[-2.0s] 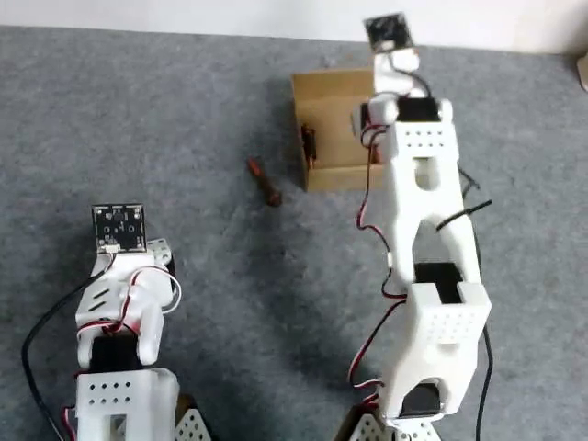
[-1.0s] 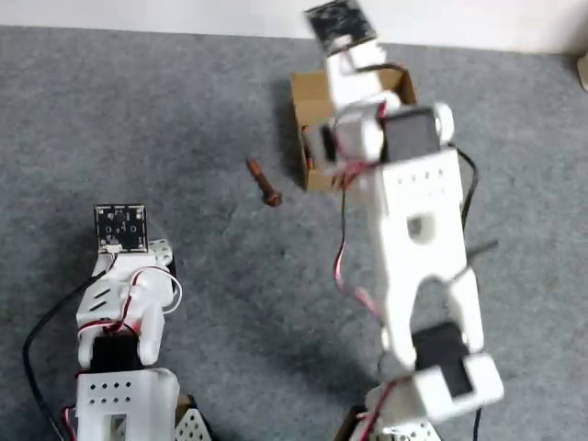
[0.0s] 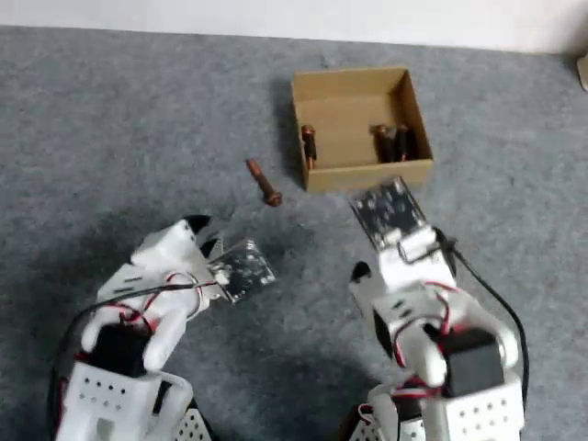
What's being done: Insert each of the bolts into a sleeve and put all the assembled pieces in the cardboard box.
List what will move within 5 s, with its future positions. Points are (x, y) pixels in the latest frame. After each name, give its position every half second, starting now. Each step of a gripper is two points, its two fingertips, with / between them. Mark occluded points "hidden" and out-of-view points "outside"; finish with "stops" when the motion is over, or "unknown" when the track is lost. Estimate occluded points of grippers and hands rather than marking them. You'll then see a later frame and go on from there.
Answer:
left gripper: (210, 218)/(221, 232) (180, 241)/(197, 245) (140, 254)/(161, 250) (138, 254)/(159, 250) (138, 253)/(159, 249) (138, 253)/(159, 249) (130, 254)/(152, 249) (119, 255)/(141, 248) (138, 256)/(156, 253) (186, 259)/(196, 264) (233, 261)/(236, 275)
right gripper: (360, 262)/(435, 228) (315, 284)/(372, 241) (259, 276)/(301, 223) (243, 210)/(280, 175) (249, 204)/(279, 178) (255, 199)/(276, 182) (255, 219)/(269, 208) (255, 264)/(268, 253) (288, 273)/(305, 264) (353, 261)/(381, 254) (417, 248)/(457, 245)

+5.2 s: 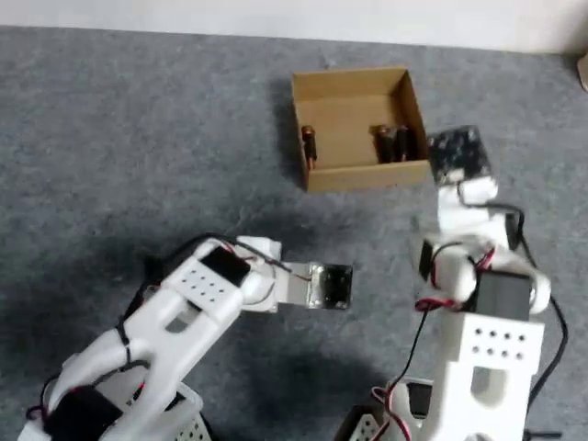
black sleeve: (153, 272) hidden hidden (153, 272) (153, 272) hidden hidden hidden (152, 293) stops
left gripper: (252, 262)/(252, 279) (238, 246)/(243, 259) (224, 230)/(233, 239) (115, 220)/(130, 220) (26, 243)/(39, 237) (2, 252)/(15, 243) stops
right gripper: (443, 243)/(487, 241) (424, 261)/(467, 257) (405, 279)/(447, 274) (318, 296)/(358, 244) (169, 285)/(210, 272) (141, 286)/(180, 279) (141, 288)/(173, 280) (144, 289)/(170, 285) (146, 286)/(171, 284) (143, 286)/(170, 287) (136, 296)/(165, 301)

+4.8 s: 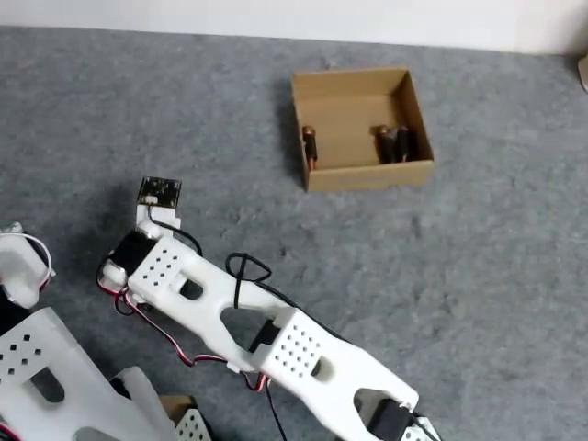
black sleeve: (149, 294) (148, 295) (146, 298) (140, 305) (140, 305) hidden hidden hidden hidden hidden hidden
right gripper: (136, 296)/(165, 300) (136, 297)/(165, 303) (134, 297)/(161, 308) (131, 294)/(160, 305) (121, 288)/(160, 297) (117, 306)/(154, 312) (120, 308)/(156, 316) (122, 310)/(157, 319) (125, 311)/(158, 320) (129, 312)/(158, 322) (130, 318)/(156, 307)

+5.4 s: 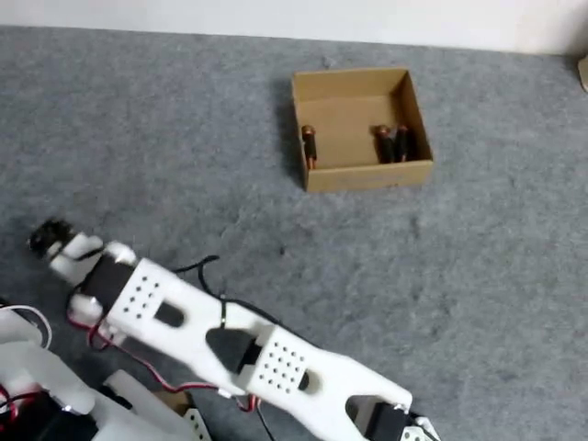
right gripper: (131, 323)/(154, 296) (142, 330)/(154, 293) (141, 321)/(152, 288) (147, 324)/(154, 295) (149, 323)/(153, 300) (140, 316)/(144, 296) (123, 308)/(131, 290) (125, 283)/(135, 266) (132, 253)/(143, 238) (138, 223)/(151, 209) (200, 143)/(227, 125)

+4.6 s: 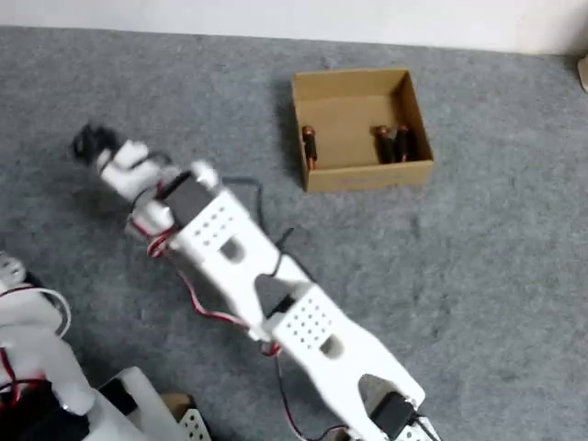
copper bolt: hidden (76, 191) (125, 208) (186, 228) (244, 237) (292, 228) (283, 218) (282, 219) (283, 230) (291, 235) (304, 232)
black sleeve: hidden (243, 94) (281, 140) (328, 198) (345, 236) (318, 245) (306, 259) (308, 256) stops
left gripper: outside (70, 190)/(92, 185) (116, 204)/(140, 200) (173, 220)/(201, 219) (229, 227)/(258, 230) (280, 218)/(305, 226) (273, 210)/(296, 214) (271, 210)/(294, 213) (273, 221)/(295, 224) (284, 228)/(303, 231) (300, 229)/(317, 231)
right gripper: (140, 217)/(153, 203) (215, 125)/(245, 106) (268, 148)/(299, 131) (314, 200)/(342, 188) (331, 235)/(356, 225) (305, 248)/(324, 234) (291, 259)/(309, 244) (294, 257)/(314, 241) (295, 257)/(315, 242) stops

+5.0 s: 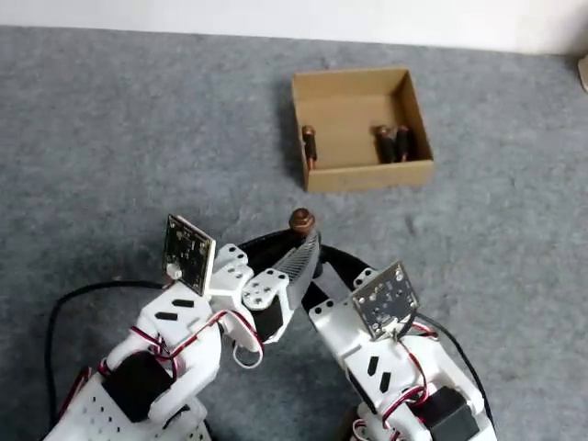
copper bolt: (304, 232) (306, 257) (313, 255) (322, 246) (367, 134) hidden (348, 156) stops
black sleeve: (311, 258) (309, 262) (313, 258) (322, 248) (367, 137) hidden (345, 155) (346, 159) stops
left gripper: (300, 229)/(317, 231) (295, 229)/(350, 246) (226, 186)/(242, 195) (215, 195)/(221, 194) (207, 192)/(214, 193) (207, 192)/(214, 193) (207, 192)/(214, 193) (208, 193)/(215, 194) (204, 211)/(211, 212) (190, 251)/(200, 254) (178, 277)/(189, 279)
right gripper: (298, 260)/(318, 245) (296, 263)/(316, 248) (300, 254)/(322, 243) (308, 243)/(329, 232) (350, 140)/(375, 130) (380, 138)/(401, 135) (380, 131)/(411, 125) (387, 113)/(436, 106) (397, 129)/(467, 123) (405, 211)/(498, 205) (402, 264)/(503, 258)

